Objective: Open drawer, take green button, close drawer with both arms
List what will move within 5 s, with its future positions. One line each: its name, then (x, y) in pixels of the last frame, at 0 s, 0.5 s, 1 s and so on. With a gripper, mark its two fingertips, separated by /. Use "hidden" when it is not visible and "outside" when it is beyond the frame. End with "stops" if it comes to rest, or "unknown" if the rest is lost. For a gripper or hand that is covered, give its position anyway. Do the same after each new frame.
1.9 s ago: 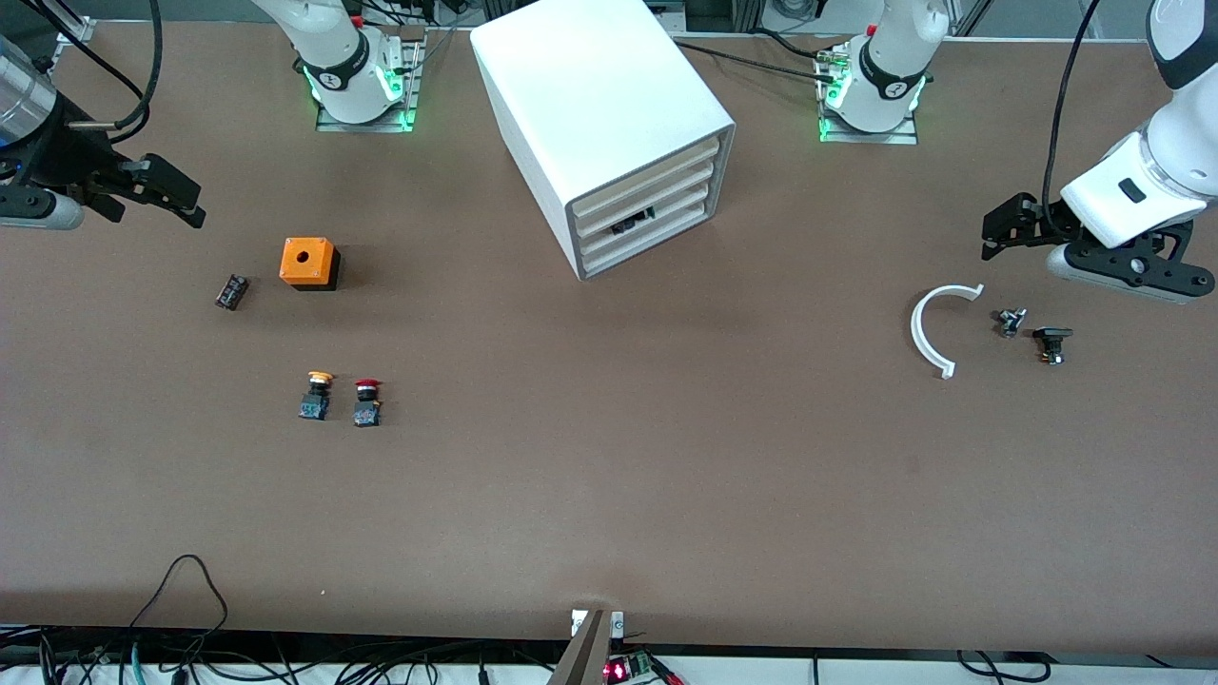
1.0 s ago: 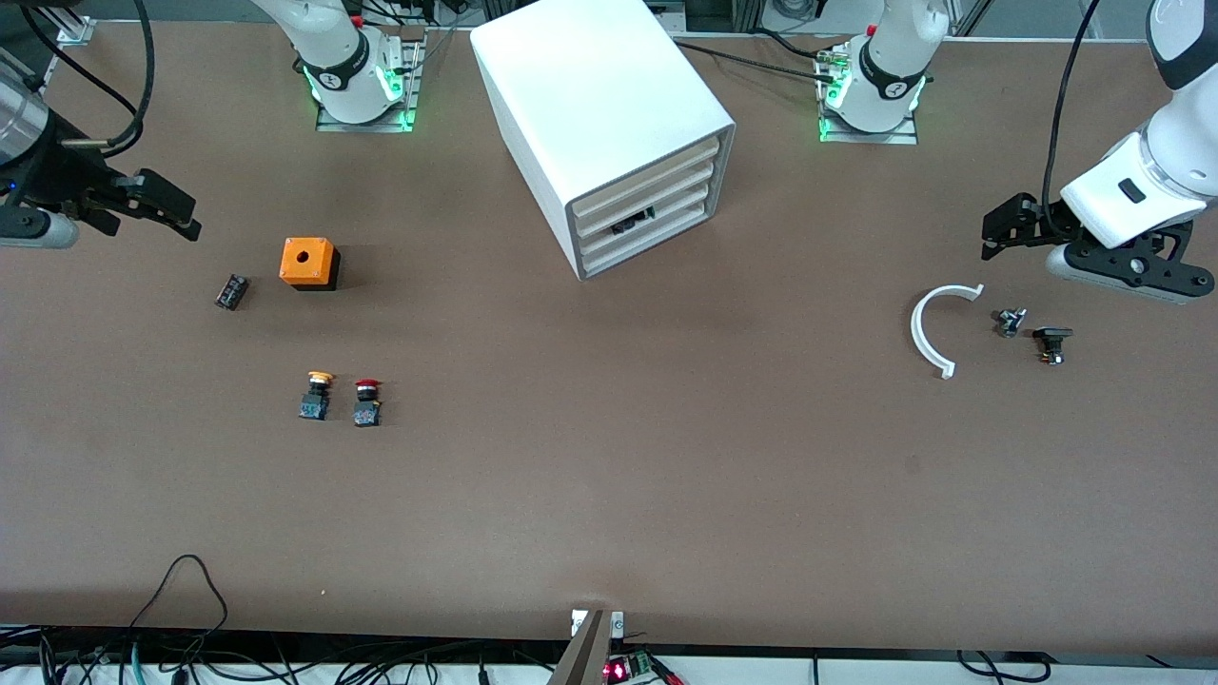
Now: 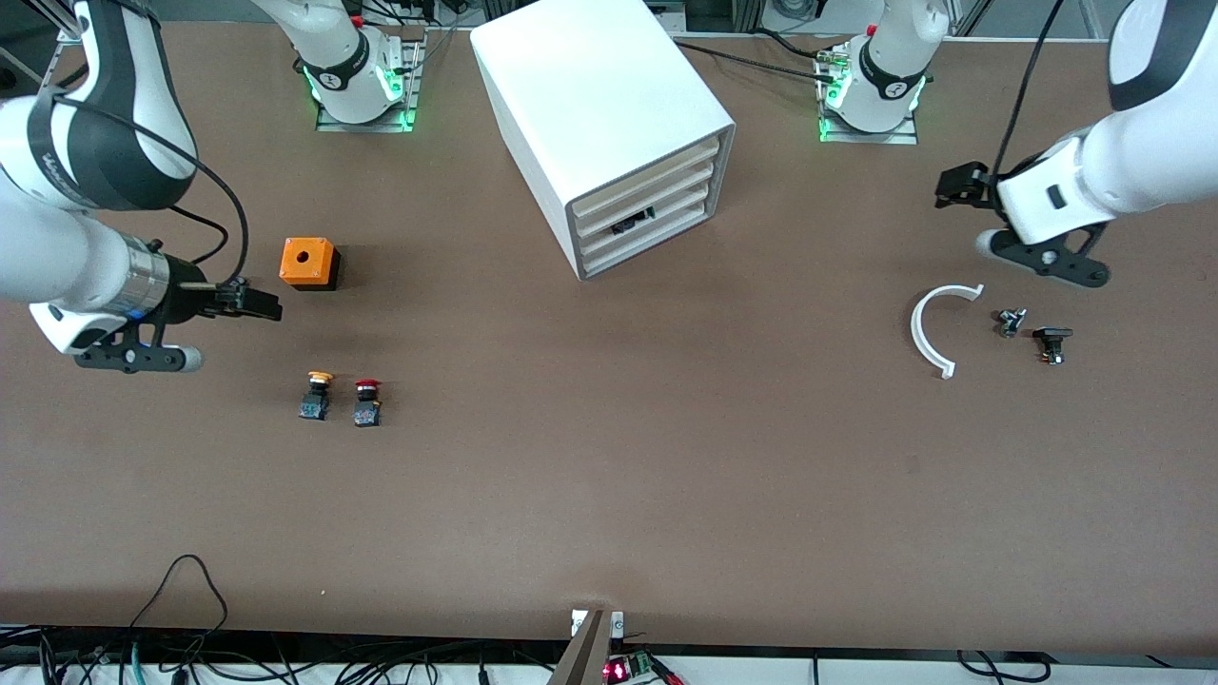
green push button: (632, 221) (632, 221) (632, 221) (632, 221) (632, 221) (632, 221) (632, 221) (633, 225) (644, 257) (658, 285) (670, 293)
white drawer: (620, 190) (620, 190) (620, 190) (620, 190) (620, 190) (620, 190) (620, 190) (622, 193) (631, 213) (649, 236) (655, 248)
robot's left gripper: (940, 201)/(1004, 223) (851, 207)/(895, 235) (772, 258)/(803, 289) (725, 258)/(744, 290) (701, 230)/(711, 258) (681, 212)/(688, 230) (670, 202)/(674, 217) (669, 206)/(669, 210) (684, 249)/(685, 253) (698, 276)/(699, 280) (708, 290)/(713, 302)
robot's right gripper: (216, 312)/(276, 315) (262, 324)/(317, 337) (310, 320)/(357, 348) (355, 329)/(396, 368) (394, 339)/(422, 388) (414, 342)/(433, 396) (435, 350)/(448, 406) (457, 350)/(468, 407) (521, 317)/(542, 369) (596, 297)/(620, 346) (624, 287)/(649, 331)

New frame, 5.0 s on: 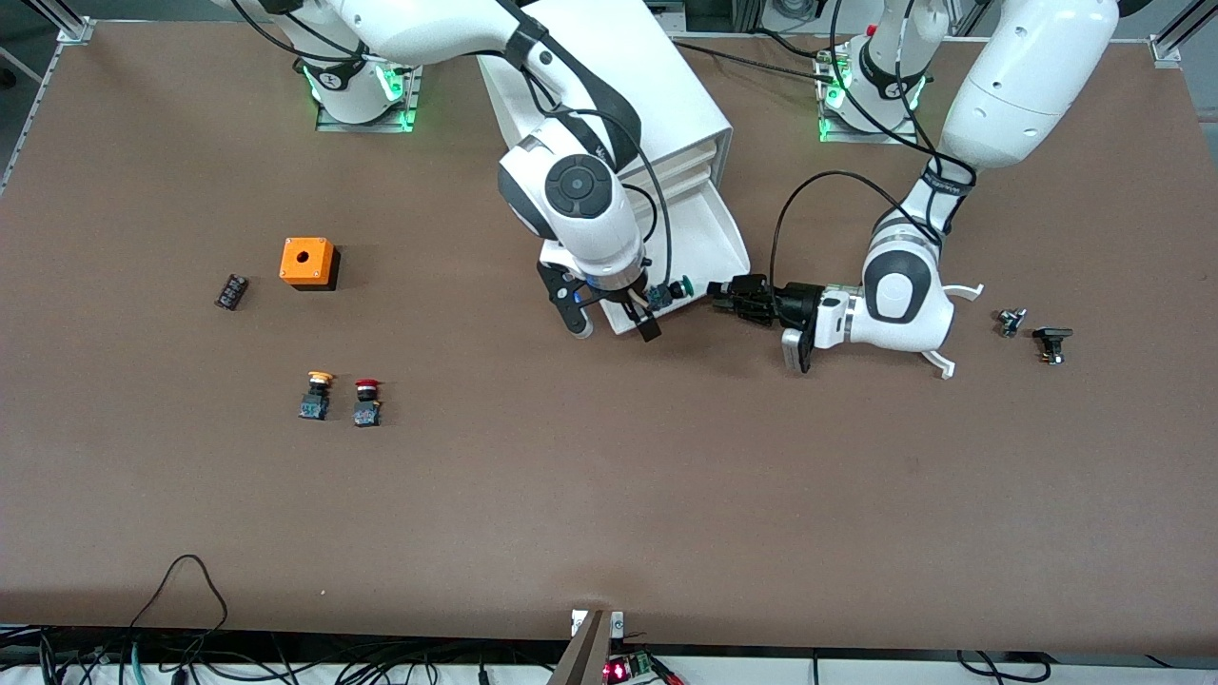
green push button: (670, 293) (675, 296) (681, 298) (684, 296) (639, 304) (542, 330) (434, 362) (411, 383) (403, 393) stops
robot's left gripper: (708, 290)/(712, 301) (731, 288)/(741, 310) (774, 268)/(790, 287) (822, 261)/(858, 275) (837, 261)/(891, 280) (878, 294)/(947, 314) (818, 343)/(877, 341) (748, 369)/(793, 352) (705, 342)/(747, 321) (700, 331)/(742, 310) (694, 317)/(736, 297)
robot's right gripper: (623, 287)/(648, 331) (640, 294)/(662, 337) (654, 302)/(666, 324) (660, 303)/(668, 318) (626, 311)/(638, 326) (518, 349)/(538, 359) (415, 388)/(436, 390) (388, 409)/(409, 407) (394, 416)/(413, 414) (383, 419)/(412, 416) (326, 430)/(382, 426)

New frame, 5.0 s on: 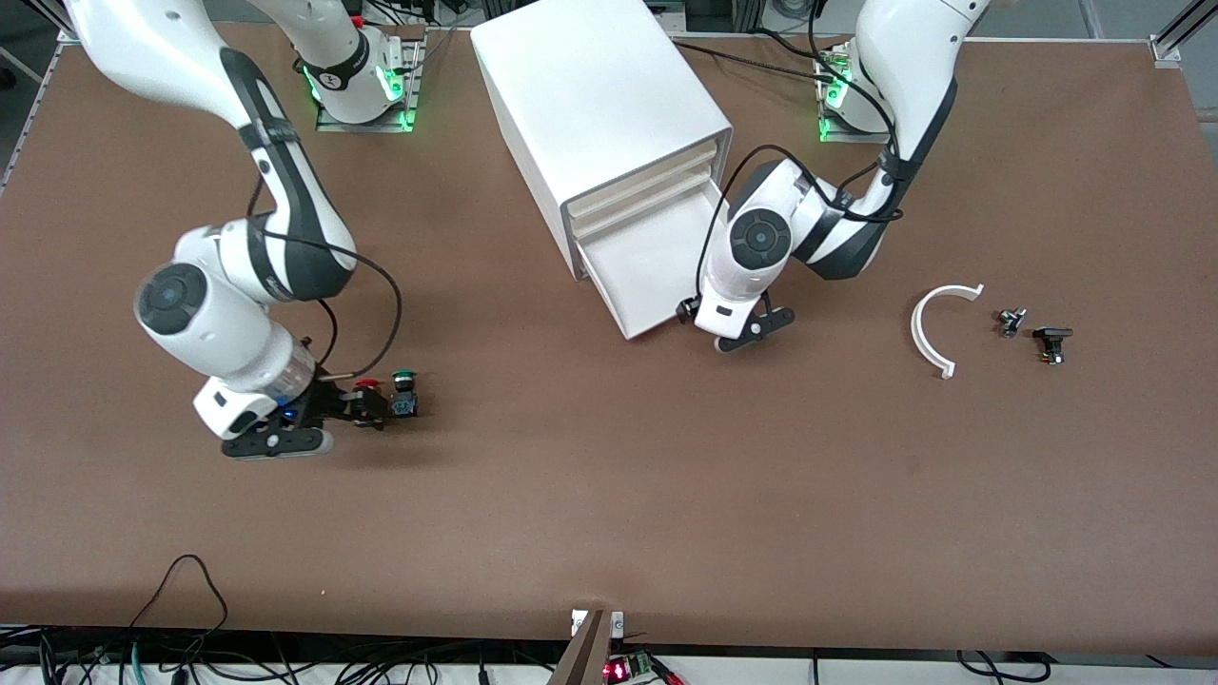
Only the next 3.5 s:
white drawer: (662, 249) (630, 203) (621, 190) stops
robot's left gripper: (692, 314)/(734, 295) (653, 272)/(697, 253) (640, 252)/(684, 232) (635, 237)/(680, 219) (684, 262)/(738, 245) (820, 282)/(885, 282) (952, 270)/(1026, 281) (976, 254)/(1053, 262)
robot's right gripper: (320, 430)/(377, 426) (238, 395)/(301, 398) (211, 332)/(277, 340) (130, 257)/(201, 273) (153, 213)/(224, 226) (167, 214)/(236, 223) (161, 205)/(232, 211) (158, 208)/(229, 213)

